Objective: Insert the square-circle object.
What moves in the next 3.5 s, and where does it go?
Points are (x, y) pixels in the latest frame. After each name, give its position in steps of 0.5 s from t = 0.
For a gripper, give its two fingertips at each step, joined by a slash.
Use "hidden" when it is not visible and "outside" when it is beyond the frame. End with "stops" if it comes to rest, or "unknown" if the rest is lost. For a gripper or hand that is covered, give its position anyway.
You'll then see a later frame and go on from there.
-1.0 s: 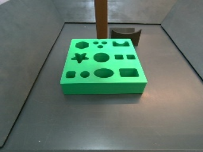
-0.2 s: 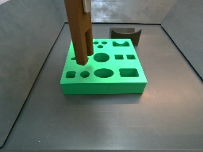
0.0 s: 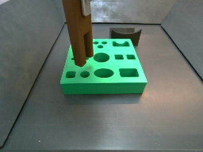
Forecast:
brown square-circle peg: (79, 28) (72, 40) (70, 43) (69, 44) (69, 48) (73, 51) (74, 59) (74, 64)
gripper: (87, 14)/(73, 11) (77, 31)/(67, 25) (73, 32)/(69, 26) (68, 36)/(70, 28) (67, 39)/(71, 31) (71, 40)/(74, 32) (74, 53)/(76, 44) (75, 60)/(77, 51)

